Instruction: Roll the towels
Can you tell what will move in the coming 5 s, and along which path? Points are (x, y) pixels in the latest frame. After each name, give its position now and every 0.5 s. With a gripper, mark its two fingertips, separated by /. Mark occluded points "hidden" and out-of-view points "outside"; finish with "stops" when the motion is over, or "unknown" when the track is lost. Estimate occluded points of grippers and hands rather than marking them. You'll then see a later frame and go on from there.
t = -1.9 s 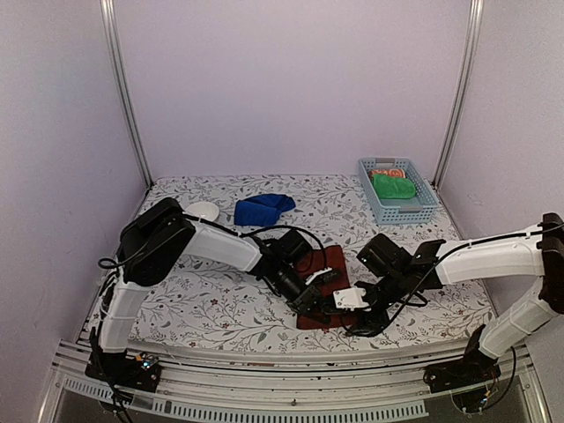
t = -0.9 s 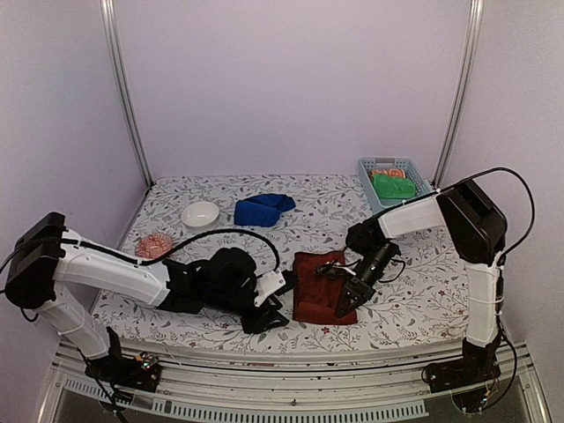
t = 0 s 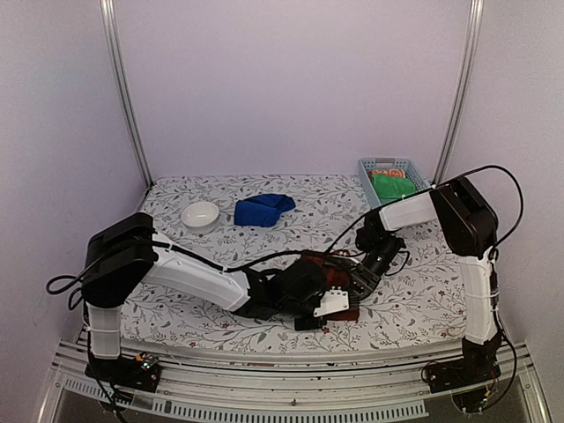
dark red towel: (328, 287) (330, 284) (328, 279) (324, 279) (319, 292) (317, 306) (319, 304) (318, 300) (318, 292) (316, 294) (311, 306)
robot's left gripper: (329, 307)/(329, 310) (334, 296)/(334, 298) (332, 294)/(333, 294) (326, 287)/(330, 285) (286, 258)/(296, 262) (268, 293)/(277, 315) (312, 300)/(315, 323) (311, 307)/(313, 316) (315, 299)/(318, 303) (313, 302)/(316, 302) (301, 299)/(308, 301)
robot's right gripper: (345, 306)/(345, 307) (367, 296)/(366, 287) (341, 314)/(340, 298) (335, 294)/(335, 291) (332, 317)/(332, 315) (327, 316)/(327, 315) (326, 314)/(326, 313) (332, 295)/(332, 293) (359, 300)/(357, 286) (330, 306)/(327, 286) (322, 308)/(320, 301)

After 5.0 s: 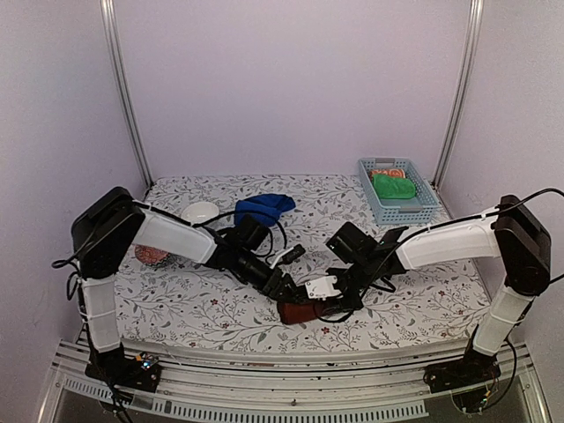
dark red towel: (310, 307) (311, 315) (311, 313) (314, 310) (323, 299) (323, 299) (323, 296) (324, 284) (346, 271) (387, 197) (398, 183)
robot's left gripper: (294, 298)/(302, 301) (272, 308)/(280, 324) (293, 308)/(298, 332) (302, 305)/(305, 314) (312, 299)/(316, 306) (311, 296)/(315, 300) (311, 294)/(314, 298) (300, 281)/(307, 286) (259, 226)/(271, 232) (256, 241)/(267, 246) (256, 241)/(267, 246)
robot's right gripper: (322, 311)/(321, 305) (315, 318)/(315, 315) (314, 317)/(314, 316) (334, 307)/(331, 302) (370, 270)/(367, 252) (348, 302)/(345, 280) (329, 306)/(324, 283) (318, 291)/(316, 283) (347, 270)/(346, 262) (392, 187)/(392, 180) (405, 181)/(405, 175)

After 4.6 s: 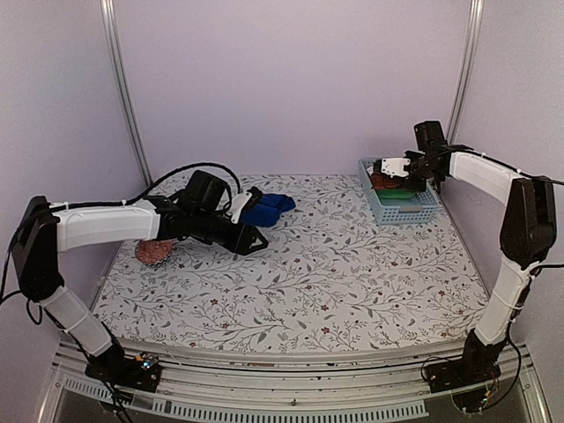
dark red towel: (396, 182) (398, 184) (394, 191) (395, 194) stops
blue towel: (263, 210) (263, 210) (263, 210) (263, 210) (263, 210) (263, 210) (263, 210) (263, 210) (263, 210) (272, 207) (290, 205)
green rolled towel: (394, 189) (393, 187) (391, 178) (390, 176) (391, 177) stops
robot's left gripper: (256, 240)/(267, 245) (255, 245)/(266, 249) (256, 250)/(267, 254) (258, 257)/(268, 261) (261, 256)/(271, 260) (261, 260)/(271, 265) (259, 259)/(270, 264) (256, 224)/(270, 228) (265, 217)/(272, 219) (269, 214)/(269, 214) (306, 177)/(307, 177)
robot's right gripper: (399, 181)/(400, 174) (404, 184)/(404, 178) (398, 195)/(398, 189) (397, 194)/(397, 184) (402, 203)/(402, 186) (408, 208)/(407, 188) (413, 196)/(413, 175) (388, 187)/(399, 169) (379, 230)/(387, 218) (375, 233)/(383, 221) (377, 228)/(384, 216)

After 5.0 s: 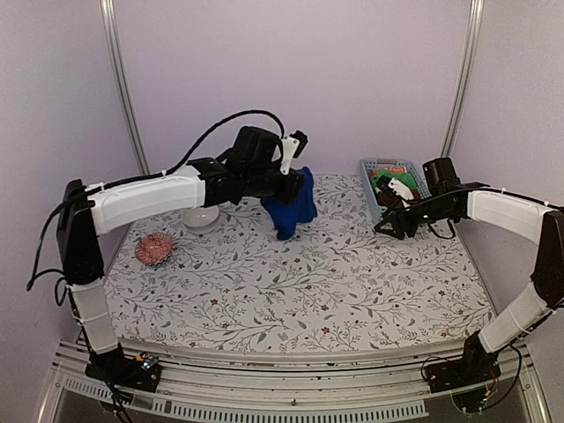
blue towel: (290, 202) (295, 262) (292, 290) (294, 286) (295, 282) (295, 278) (295, 265) (300, 235) (344, 267) (352, 275) (352, 275)
robot's left gripper: (301, 182)/(301, 182) (263, 224)/(263, 224) (266, 245)/(266, 245) (284, 233)/(285, 233) (284, 224)/(284, 224) (283, 223)/(283, 223) (271, 210)/(271, 210) (266, 148)/(266, 148) (288, 226)/(299, 233) (266, 274)/(276, 281) (314, 281)/(322, 289)
robot's right gripper: (376, 229)/(383, 217) (384, 218)/(392, 209) (367, 222)/(375, 201) (322, 283)/(323, 268) (306, 275)/(309, 263) (306, 277)/(307, 272) (313, 239)/(314, 238) (347, 191)/(347, 190) (410, 234)/(411, 233) (401, 242)/(401, 241) (400, 241)/(401, 240)

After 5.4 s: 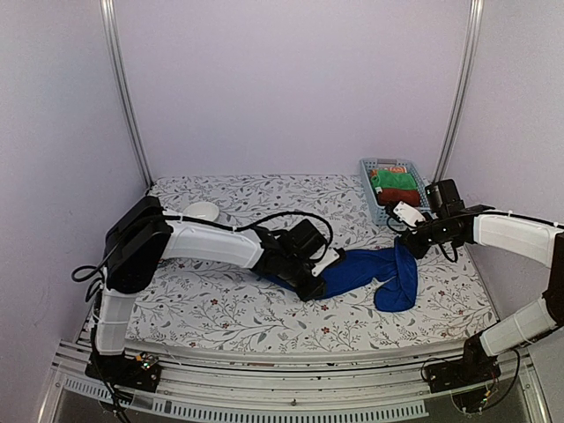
blue towel: (352, 275) (352, 275) (335, 244) (324, 235) (328, 254) (321, 284) (321, 285) (321, 285) (321, 285) (319, 289) (319, 291)
robot's left gripper: (317, 288)/(323, 295) (317, 291)/(318, 291) (260, 187)/(260, 187) (255, 221)/(255, 221) (223, 194)/(223, 195) (244, 204)/(257, 208) (232, 241)/(239, 242) (254, 298)/(257, 299) (248, 321)/(250, 322) (216, 331)/(219, 332) (176, 287)/(183, 289)
robot's right gripper: (400, 241)/(400, 240) (400, 241)/(400, 240) (424, 177)/(424, 176) (425, 187)/(426, 187) (443, 203)/(444, 202) (404, 211)/(411, 204) (416, 243)/(423, 233) (413, 296)/(414, 289) (419, 318)/(419, 314) (431, 320)/(431, 316) (448, 305)/(449, 300)

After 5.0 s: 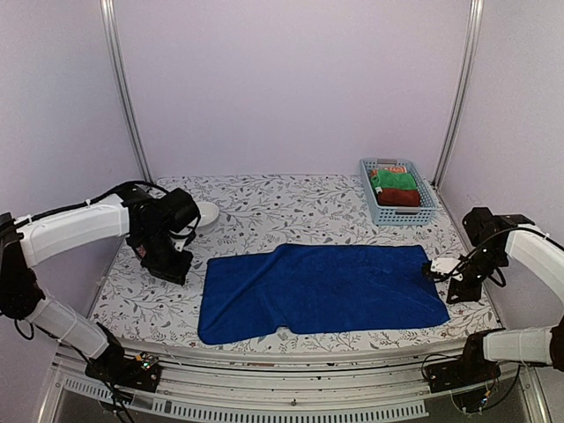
robot's left gripper: (175, 281)/(184, 284) (202, 253)/(209, 254) (217, 263)/(220, 263) (210, 253)/(211, 254) (208, 247)/(211, 248) (203, 307)/(204, 308) (203, 316)/(204, 316) (188, 307)/(197, 308) (189, 225)/(210, 228) (195, 206)/(224, 210) (185, 193)/(216, 194)
robot's right gripper: (449, 302)/(450, 294) (428, 254)/(433, 248) (420, 255)/(424, 251) (422, 249)/(426, 246) (424, 242)/(429, 237) (440, 304)/(443, 299) (449, 315)/(452, 310) (451, 294)/(455, 284) (431, 210)/(452, 191) (422, 232)/(431, 227) (419, 241)/(425, 238)

